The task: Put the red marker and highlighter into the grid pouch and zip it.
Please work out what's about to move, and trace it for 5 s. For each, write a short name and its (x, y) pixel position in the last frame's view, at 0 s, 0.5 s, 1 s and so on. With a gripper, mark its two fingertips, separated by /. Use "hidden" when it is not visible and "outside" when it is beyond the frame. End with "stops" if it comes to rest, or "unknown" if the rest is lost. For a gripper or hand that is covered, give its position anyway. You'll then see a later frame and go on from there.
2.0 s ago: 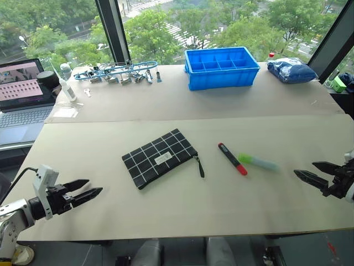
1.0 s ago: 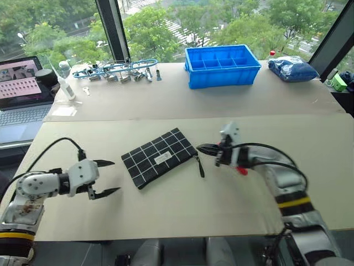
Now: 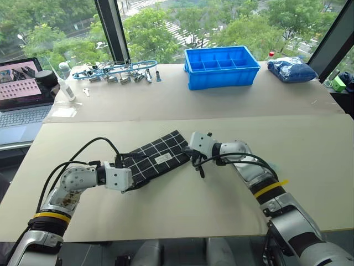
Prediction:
black grid pouch: (160, 158) (160, 158) (155, 146) (157, 144) (159, 142) (159, 137) (159, 140) (161, 143) (162, 142) (162, 142) (164, 140)
left gripper: (147, 156)/(150, 180) (153, 171)/(154, 174) (151, 157)/(153, 160) (152, 154)/(154, 157) (154, 152)/(155, 155) (154, 151)/(155, 154) (154, 151)/(155, 154) (152, 149)/(153, 152) (151, 148)/(152, 151) (151, 147)/(153, 150) (152, 145)/(154, 148)
right gripper: (184, 149)/(181, 151) (183, 146)/(180, 148) (227, 114)/(215, 122) (195, 135)/(185, 145) (188, 132)/(182, 138) (178, 131)/(175, 134) (179, 131)/(178, 134) (173, 150)/(171, 153) (177, 149)/(176, 152) (173, 151)/(170, 155) (171, 147)/(167, 156)

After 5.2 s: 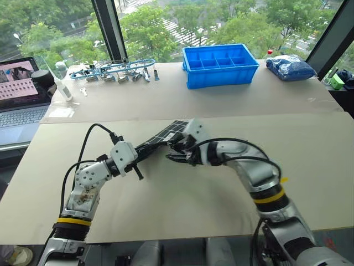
black grid pouch: (165, 139) (168, 138) (170, 138) (171, 139) (171, 139) (172, 139) (172, 140) (173, 143) stops
green highlighter: hidden (259, 162) (259, 162) (262, 161) (255, 142) (231, 132) (219, 133) (217, 134) (212, 135) (205, 138) (197, 141)
left gripper: (153, 145)/(154, 147) (155, 144)/(156, 147) (157, 142)/(158, 145) (155, 143)/(157, 146) (156, 143)/(157, 146) (157, 144)/(159, 146) (158, 145)/(160, 148) (160, 150)/(162, 152) (162, 153)/(164, 156) (161, 152)/(163, 155) (160, 150)/(162, 153)
right gripper: (170, 146)/(165, 156) (222, 143)/(215, 154) (263, 149)/(256, 159) (262, 155)/(256, 164) (254, 137)/(249, 147) (228, 126)/(225, 138) (216, 127)/(213, 139) (214, 128)/(211, 139) (208, 130)/(206, 140) (200, 133)/(199, 143) (192, 136)/(192, 147)

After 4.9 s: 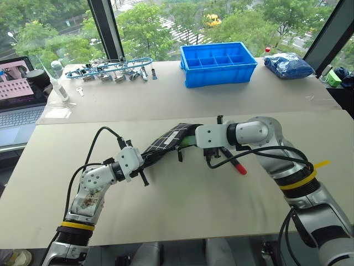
red and black marker: (233, 159) (233, 159) (233, 159) (233, 159) (233, 159) (232, 161) (222, 128) (211, 129) (192, 135) (177, 140) (173, 142)
green highlighter: (199, 140) (192, 144) hidden hidden hidden hidden hidden hidden hidden hidden hidden
right gripper: (194, 135)/(193, 146) (186, 139)/(186, 150) (185, 131)/(185, 145) (224, 101)/(214, 123) (229, 140)/(216, 151) (232, 157)/(225, 163) (221, 125)/(216, 133) (208, 125)/(208, 133) (192, 129)/(194, 139) (190, 128)/(193, 143) (219, 130)/(214, 146)

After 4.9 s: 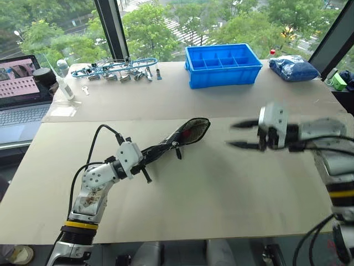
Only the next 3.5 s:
black grid pouch: (175, 141) (175, 141) (176, 142) (177, 142) (180, 144) (195, 156) (197, 160) (192, 162)
left gripper: (160, 146)/(162, 149) (160, 146)/(162, 149) (162, 147)/(164, 150) (164, 149)/(165, 151) (167, 151)/(168, 154) (182, 161)/(182, 165) (179, 163)/(180, 174) (154, 162)/(160, 183)
right gripper: (231, 126)/(226, 143) (175, 146)/(169, 160) (191, 143)/(187, 150) (217, 135)/(215, 139) (238, 134)/(230, 145) (265, 143)/(258, 154) (258, 145)/(250, 156) (263, 146)/(253, 156)

